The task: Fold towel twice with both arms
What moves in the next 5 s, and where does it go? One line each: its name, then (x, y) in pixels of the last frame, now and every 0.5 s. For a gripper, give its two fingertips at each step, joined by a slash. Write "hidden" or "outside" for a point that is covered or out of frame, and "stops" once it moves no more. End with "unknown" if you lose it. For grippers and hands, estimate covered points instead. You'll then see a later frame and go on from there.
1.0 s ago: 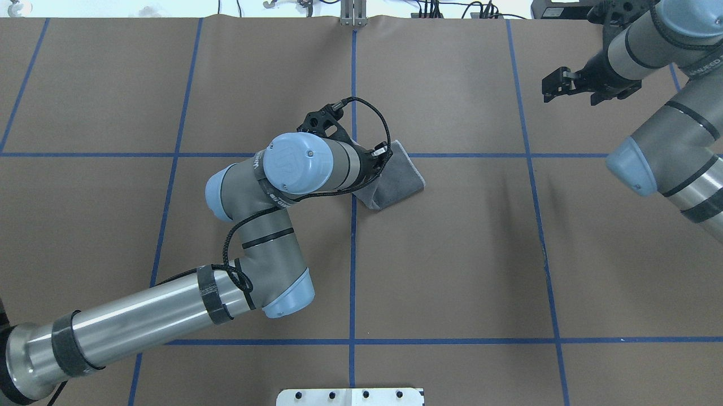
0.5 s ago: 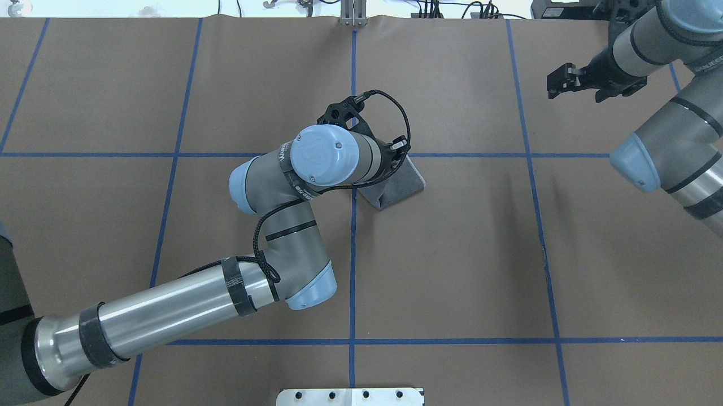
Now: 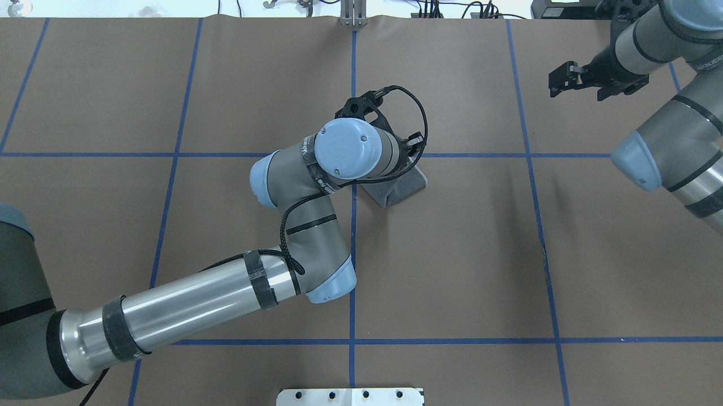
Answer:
robot's left gripper: (405, 157)/(406, 156) (409, 152)/(410, 152) (413, 152)/(414, 152) (415, 153)/(416, 153) (421, 156)/(422, 155) (416, 158)/(426, 155) (406, 159)/(445, 144) (392, 143)/(434, 131) (300, 113)/(347, 115) (172, 88)/(220, 103) (23, 70)/(69, 90)
robot's right gripper: (553, 94)/(597, 97) (553, 93)/(597, 96) (553, 93)/(597, 96) (553, 93)/(597, 97) (553, 93)/(597, 97) (553, 93)/(597, 97) (553, 93)/(597, 96) (556, 93)/(600, 95) (596, 86)/(640, 83) (669, 80)/(716, 69) outside

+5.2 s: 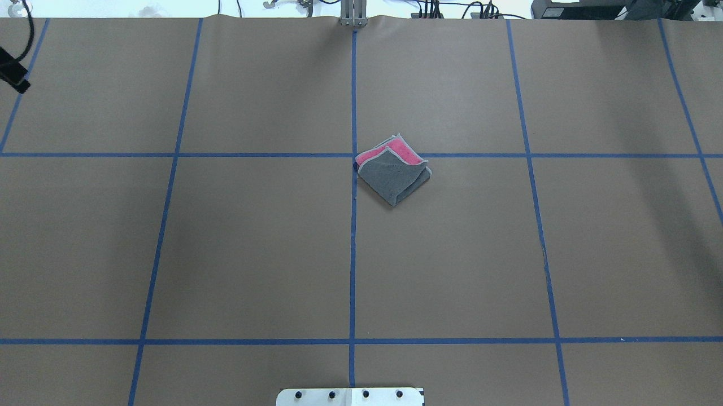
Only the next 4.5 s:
robot's left gripper: outside/(18, 92) outside outside outside outside outside outside stops

